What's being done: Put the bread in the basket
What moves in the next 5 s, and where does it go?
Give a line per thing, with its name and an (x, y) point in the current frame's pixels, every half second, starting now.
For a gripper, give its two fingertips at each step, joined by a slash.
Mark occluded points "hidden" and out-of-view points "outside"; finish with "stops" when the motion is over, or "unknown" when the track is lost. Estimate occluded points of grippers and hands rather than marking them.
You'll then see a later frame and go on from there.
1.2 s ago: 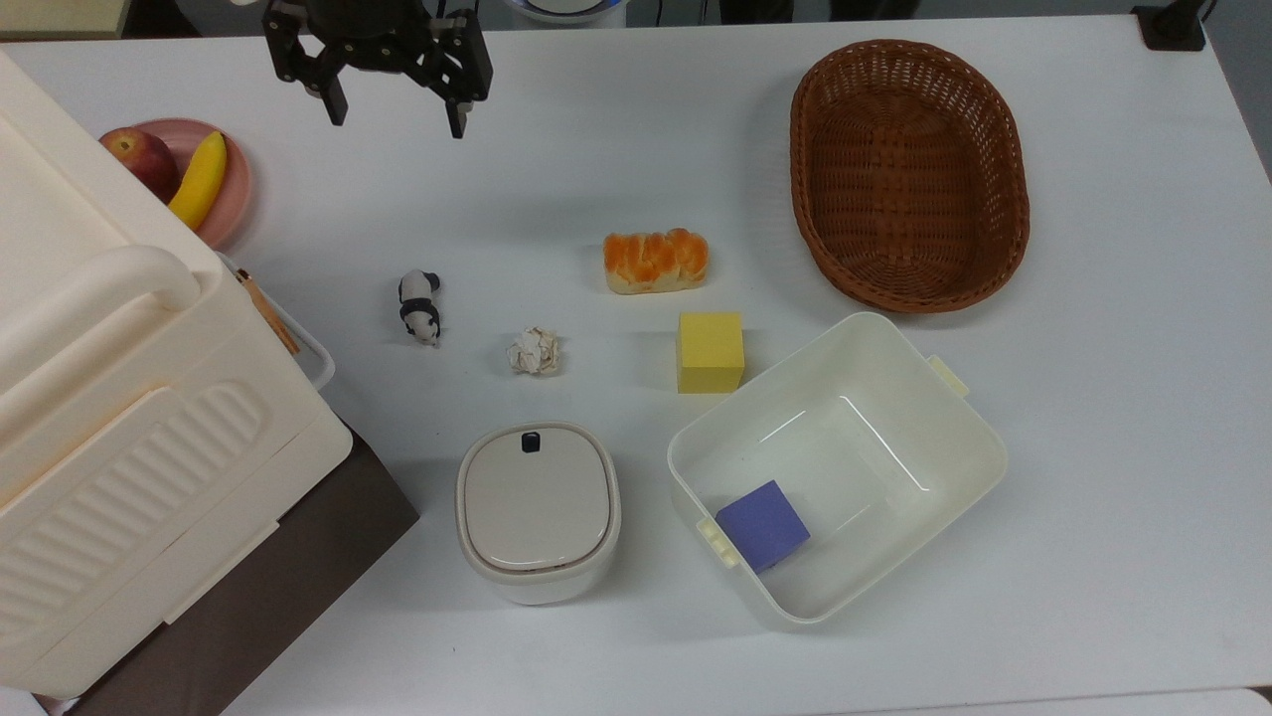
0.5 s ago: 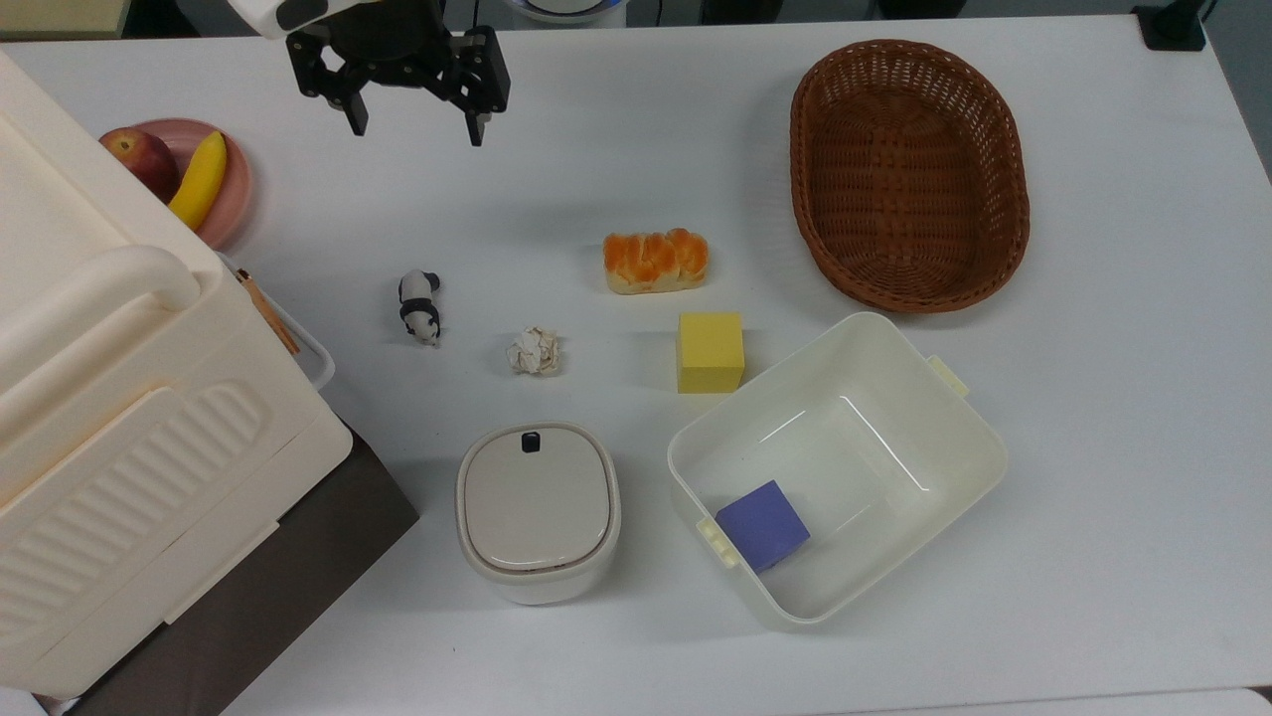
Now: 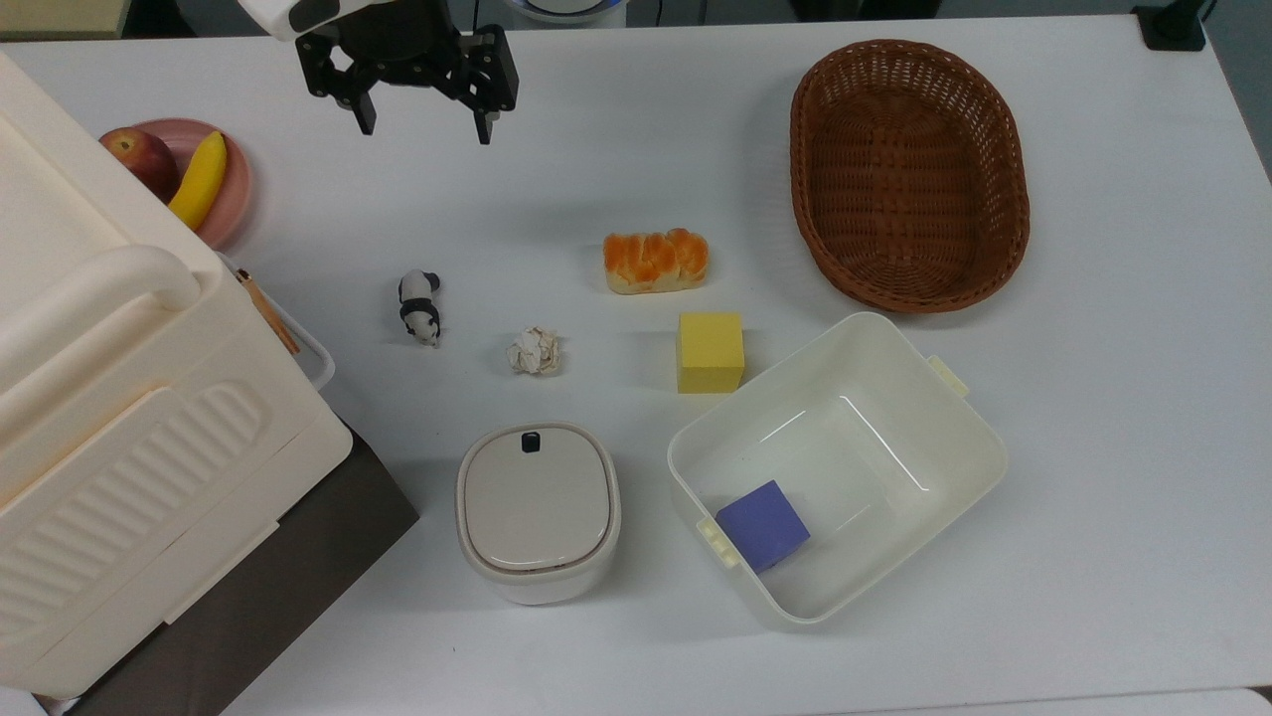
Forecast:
golden bread roll: (656, 261) (656, 261) (656, 261) (656, 261) (656, 261) (658, 260) (665, 250) (707, 216) (798, 169) (849, 153) (845, 156)
gripper: (374, 126)/(479, 135) (383, 137)/(486, 142) (404, 169)/(501, 151) (490, 205)/(564, 151) (582, 237)/(632, 176) (619, 269)/(651, 210) (637, 266)/(652, 235) (647, 223)/(661, 198) (779, 171)/(790, 145) (843, 166)/(858, 122) (846, 177)/(872, 122)

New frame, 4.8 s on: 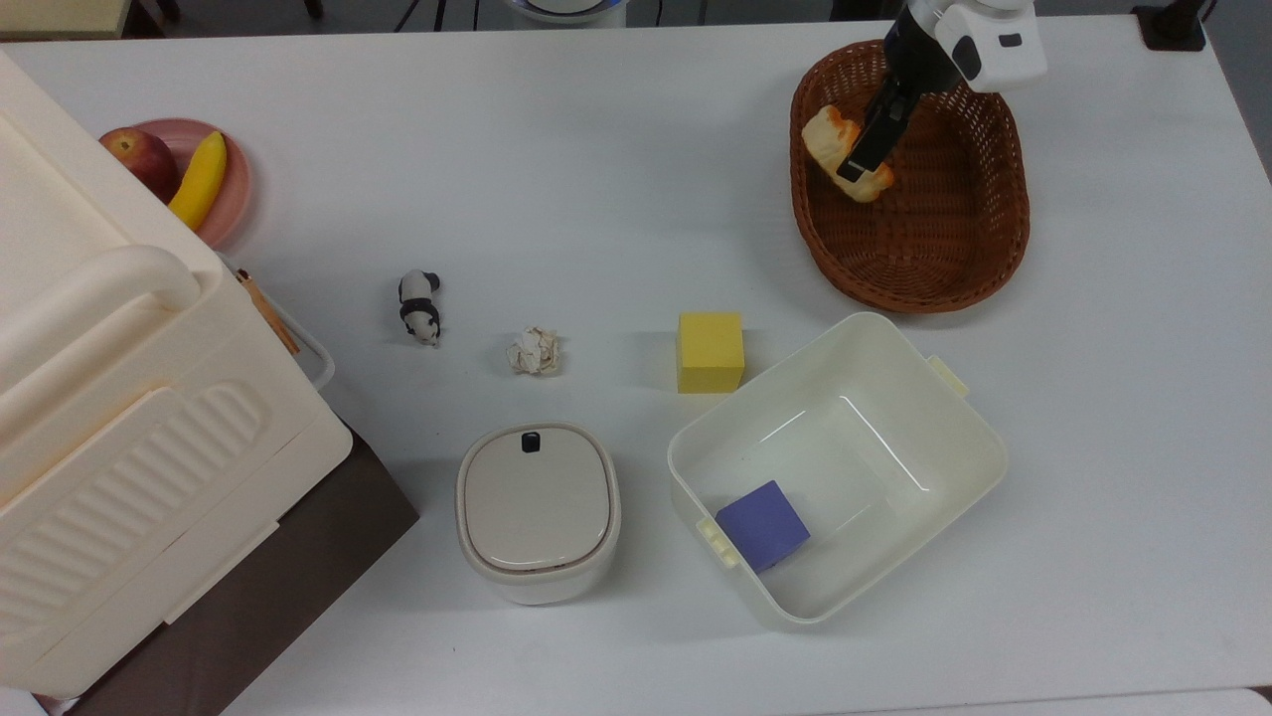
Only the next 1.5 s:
gripper: (850, 174)/(874, 119) (792, 174)/(832, 122) (585, 158)/(678, 142) (459, 134)/(561, 141)

